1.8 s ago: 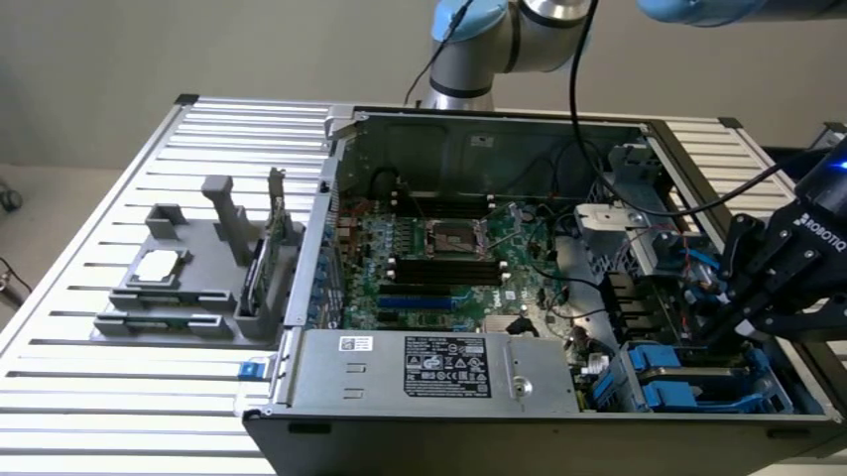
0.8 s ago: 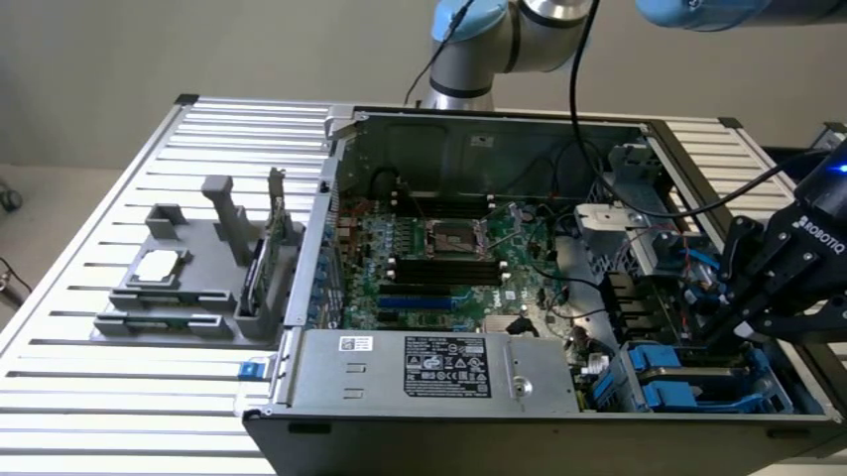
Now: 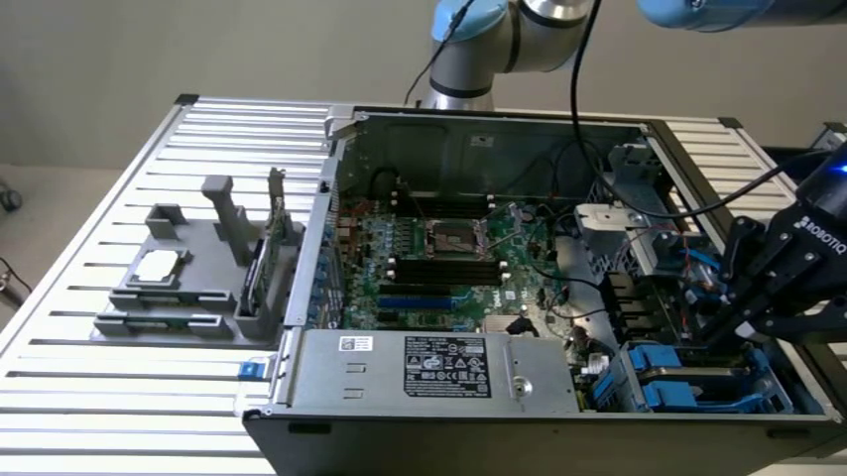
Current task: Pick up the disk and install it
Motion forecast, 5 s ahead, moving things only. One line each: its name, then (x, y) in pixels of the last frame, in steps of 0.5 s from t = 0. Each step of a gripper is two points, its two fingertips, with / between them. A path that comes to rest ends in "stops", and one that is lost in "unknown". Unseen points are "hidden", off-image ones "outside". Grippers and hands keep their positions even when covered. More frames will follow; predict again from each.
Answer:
gripper: (707, 353)/(703, 347) (708, 353)/(704, 347) (707, 354)/(703, 348) (706, 355)/(702, 349) (705, 355)/(701, 350) (705, 355)/(702, 350) (705, 356)/(701, 349) (714, 359)/(701, 339) (725, 355)/(708, 330) (738, 349)/(719, 324) (750, 339)/(730, 314)

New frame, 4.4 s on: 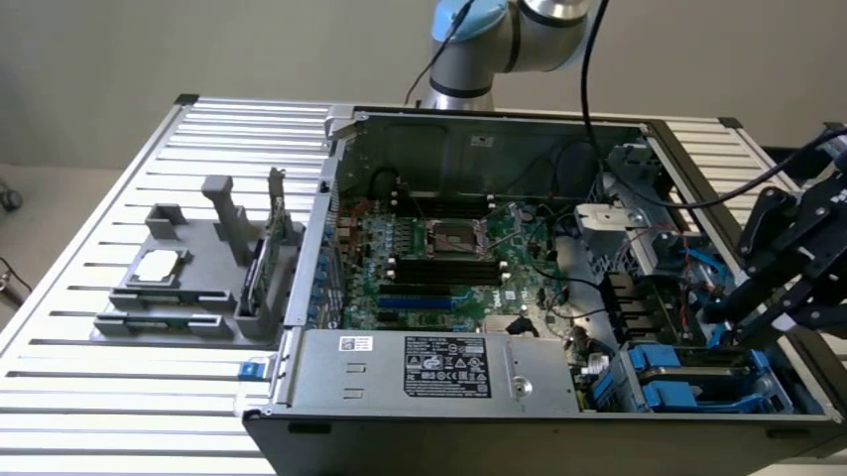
gripper: (735, 350)/(717, 325) (748, 341)/(728, 316) (749, 336)/(729, 311) (732, 335)/(713, 310) (729, 332)/(710, 306) (730, 327)/(712, 302) (726, 329)/(709, 304) (720, 332)/(704, 307) (719, 332)/(703, 307) (711, 333)/(696, 308) (709, 332)/(694, 307)

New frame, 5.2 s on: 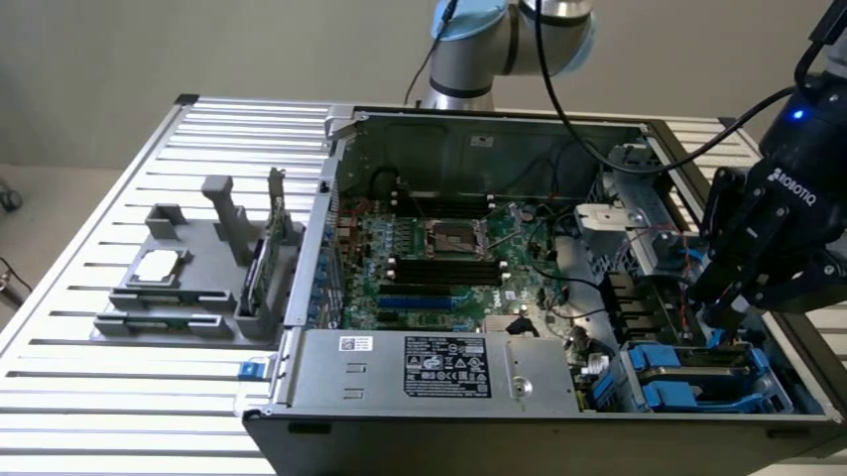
gripper: (709, 332)/(694, 308) (709, 333)/(694, 308) (709, 334)/(693, 310) (707, 333)/(695, 313) (704, 328)/(698, 318) (703, 326)/(699, 320) (703, 326)/(699, 320) (701, 327)/(698, 321) (698, 326)/(695, 320) (699, 328)/(695, 322) (700, 335)/(697, 329)

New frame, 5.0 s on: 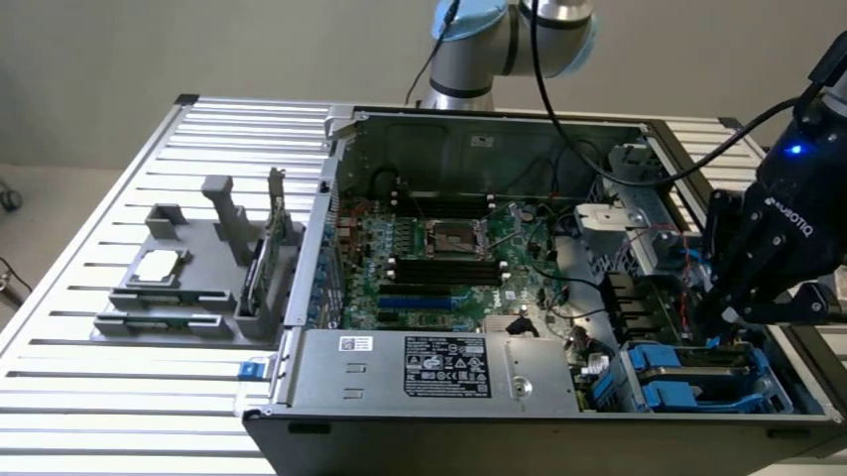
gripper: (700, 335)/(697, 329) (698, 339)/(695, 333) (698, 341)/(695, 335) (700, 345)/(696, 339) (699, 348)/(695, 341) (697, 349)/(694, 343) (697, 350)/(694, 344) (697, 352)/(693, 345) stops

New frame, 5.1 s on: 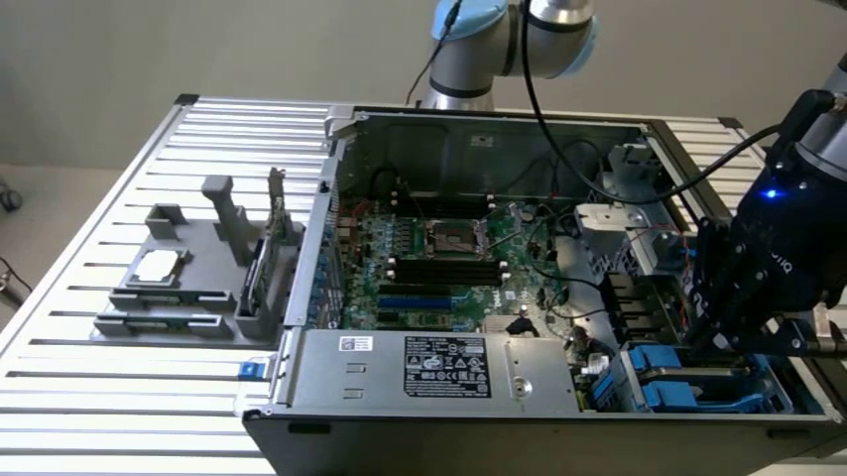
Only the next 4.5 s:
gripper: (694, 357)/(691, 350) (694, 358)/(691, 352) (696, 363)/(689, 349) (704, 366)/(689, 338) (707, 362)/(692, 334) (701, 360)/(686, 331) (686, 354)/(676, 334) (670, 341)/(670, 341) stops

